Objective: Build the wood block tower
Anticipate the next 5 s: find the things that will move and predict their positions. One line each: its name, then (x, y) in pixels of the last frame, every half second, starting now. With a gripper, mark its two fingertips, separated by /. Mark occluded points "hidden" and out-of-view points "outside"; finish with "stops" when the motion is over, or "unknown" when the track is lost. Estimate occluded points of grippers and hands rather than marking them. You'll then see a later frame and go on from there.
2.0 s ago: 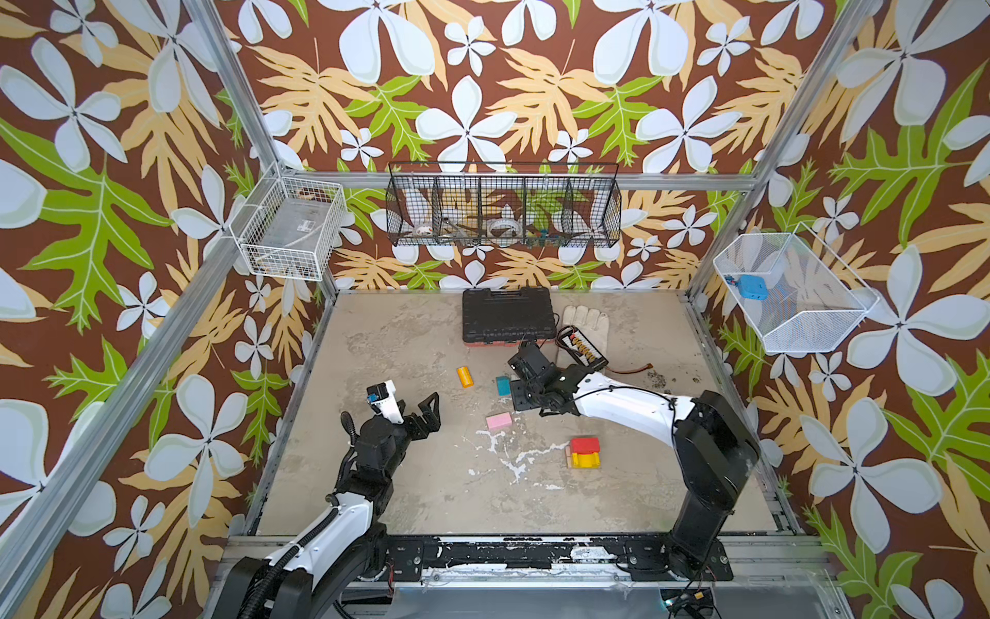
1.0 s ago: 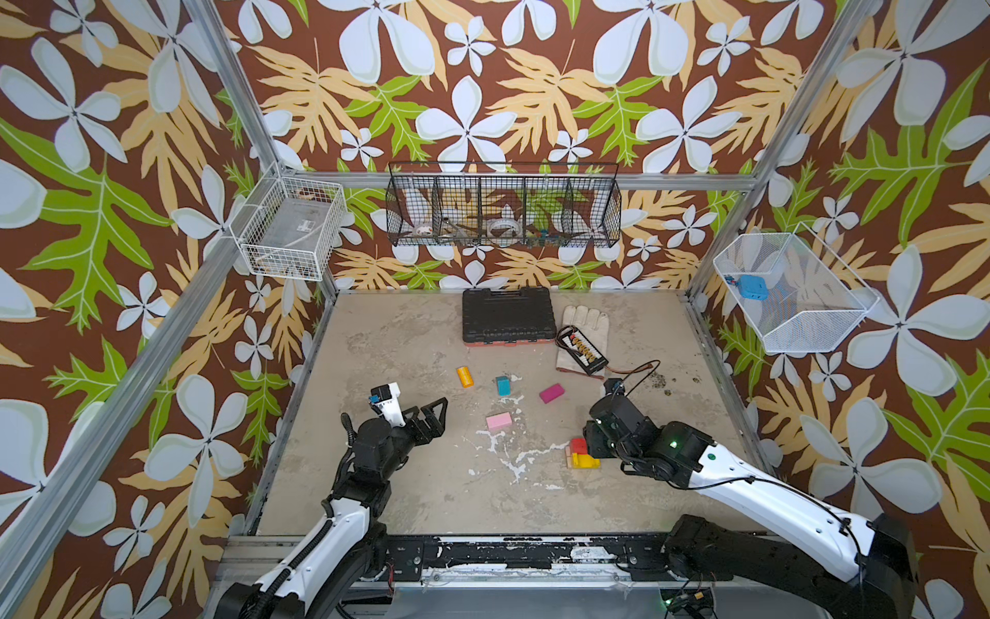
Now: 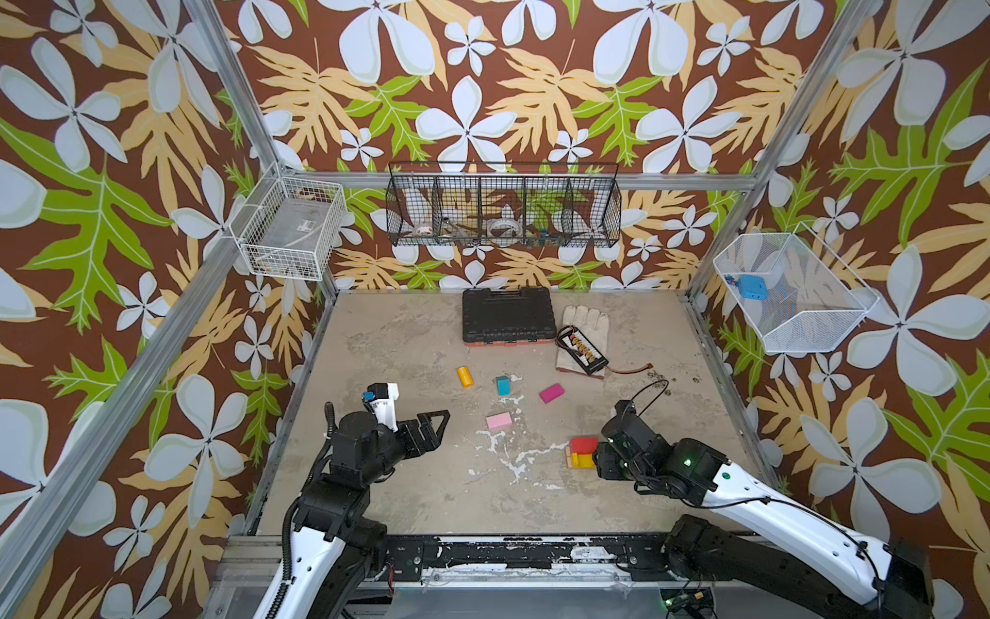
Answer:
robot's right gripper: (594, 457)/(617, 458) (588, 460)/(610, 462) (581, 455)/(603, 457) (576, 454)/(599, 455) (575, 453)/(597, 454) (573, 454)/(598, 455) (574, 454)/(601, 455) (573, 453)/(600, 454) (574, 450)/(603, 451) (560, 406)/(596, 407) (537, 386)/(568, 387)

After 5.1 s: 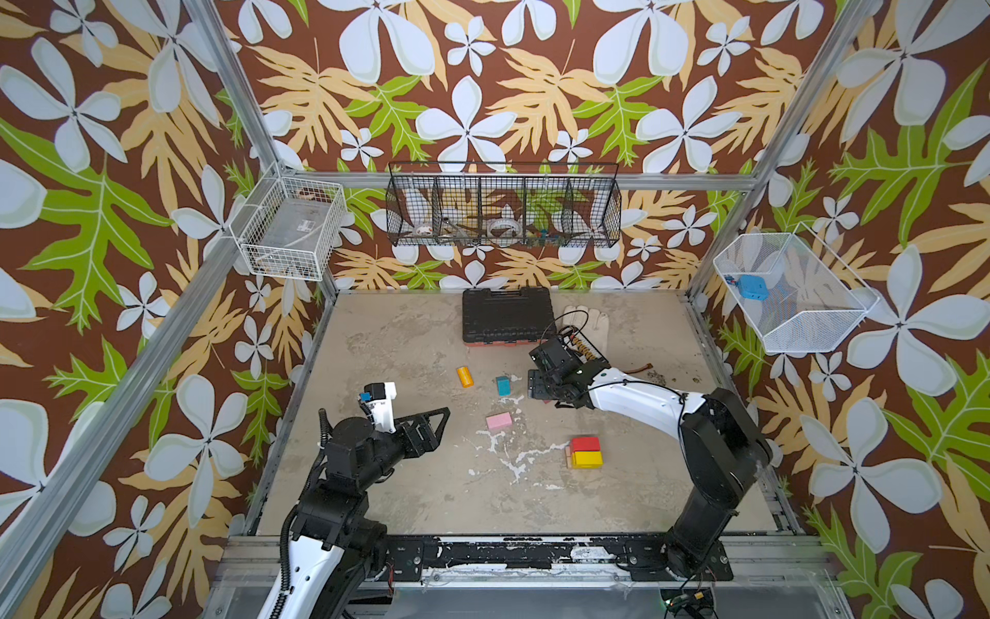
robot's right gripper: (532, 383)/(562, 384) (534, 384)/(562, 385) (545, 394)/(568, 394) (546, 392)/(564, 392) (550, 390)/(560, 390) (555, 386)/(564, 386) (595, 400)/(605, 401) (612, 433)/(622, 435) (599, 444)/(609, 445) (596, 443)/(607, 444) (591, 444)/(601, 445)

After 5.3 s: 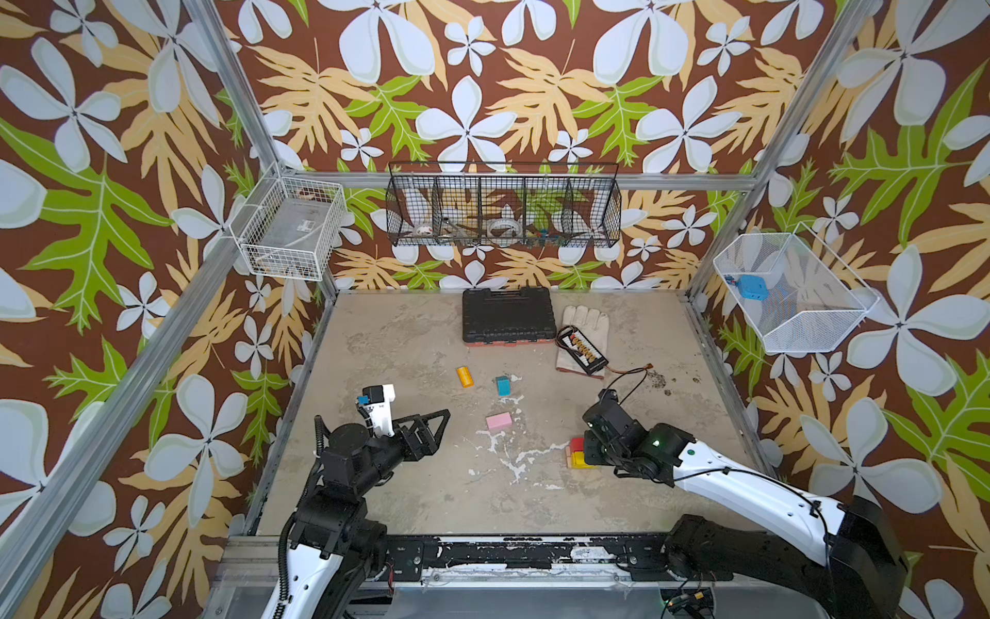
robot's right gripper: (587, 444)/(597, 445) (586, 444)/(599, 444) (583, 444)/(603, 445) (582, 442)/(606, 443) (577, 418)/(603, 421) (517, 412)/(545, 407) (476, 423)/(506, 413) (490, 432)/(520, 421) (516, 431)/(547, 424) (492, 429)/(522, 421) (487, 422)/(512, 417)

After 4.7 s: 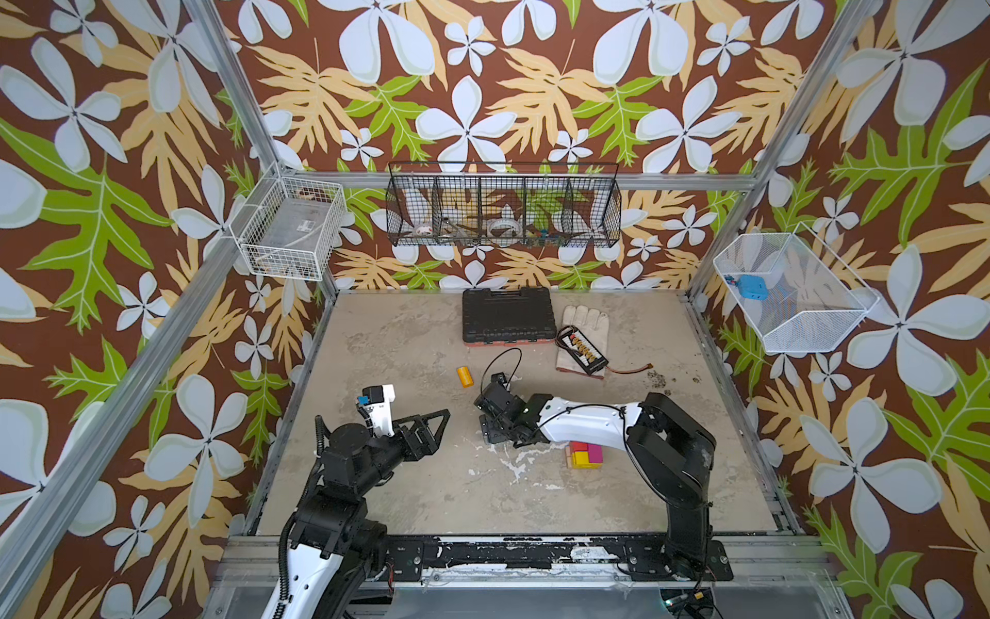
robot's right gripper: (487, 427)/(515, 420) (490, 419)/(510, 414) (497, 416)/(507, 414) (515, 418)/(525, 416) (558, 436)/(568, 435) (567, 446)/(577, 446) (567, 449)/(577, 448) (570, 449)/(581, 449) stops

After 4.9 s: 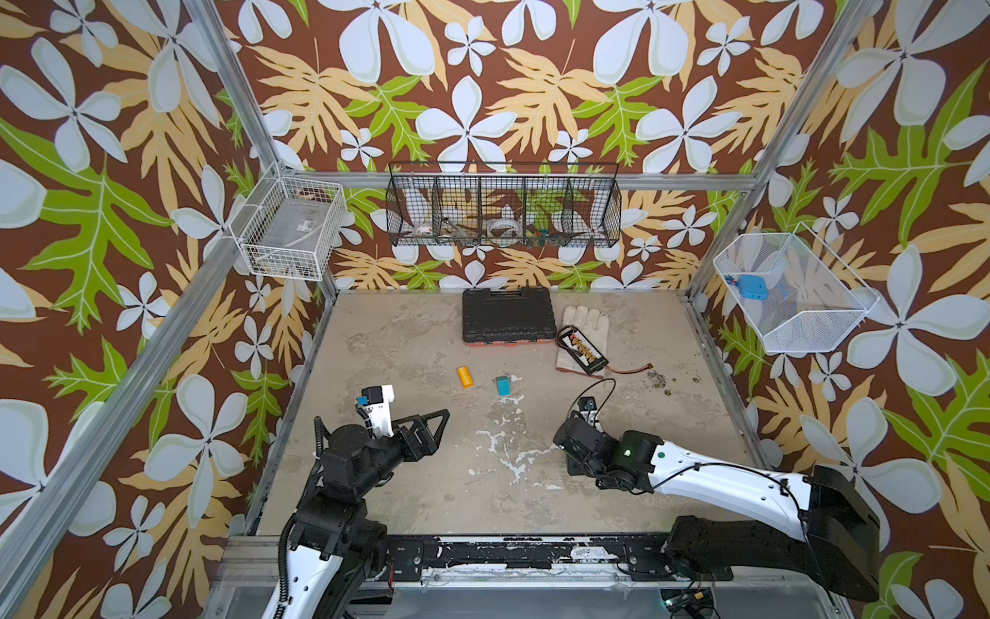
robot's right gripper: (570, 450)/(588, 449) (563, 440)/(591, 439) (571, 441)/(611, 440) (569, 445)/(603, 444) (573, 448)/(600, 447) (568, 443)/(601, 442) (548, 406)/(584, 405) (484, 396)/(514, 389) (452, 380)/(473, 371) (465, 387)/(470, 384) (500, 444)/(506, 440)

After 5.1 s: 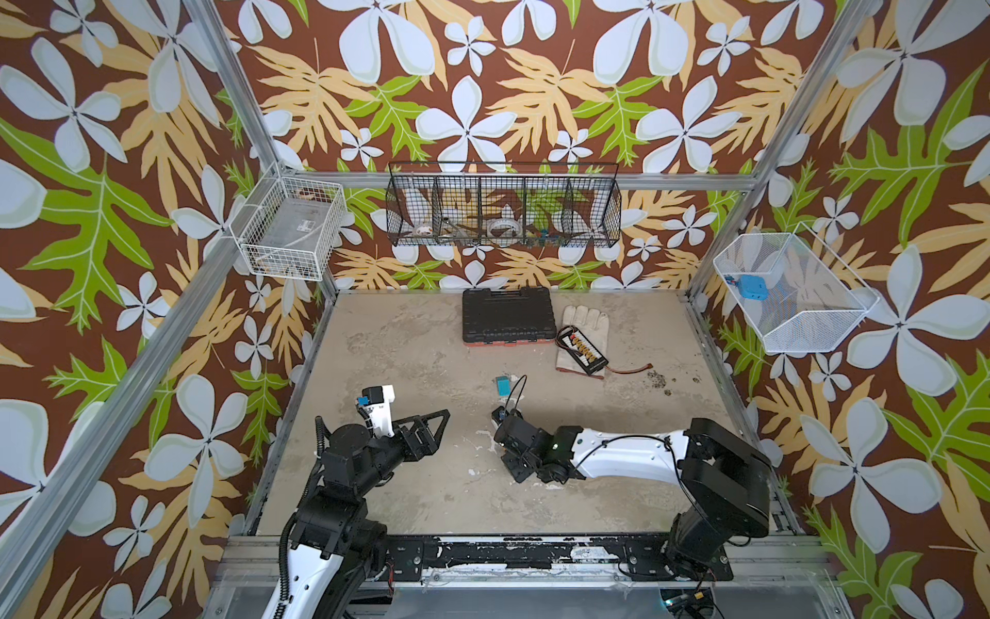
orange cylinder block: hidden hidden (521, 459) (521, 456) hidden hidden hidden hidden hidden (562, 436) hidden
robot's right gripper: (511, 456)/(516, 451) (516, 470)/(534, 457) (527, 469)/(548, 455) (530, 458)/(553, 447) (515, 458)/(545, 448) (507, 458)/(541, 450) (511, 453)/(538, 447) (512, 453)/(532, 448) (518, 439)/(540, 434) (572, 435)/(595, 430) (576, 446)/(598, 441)

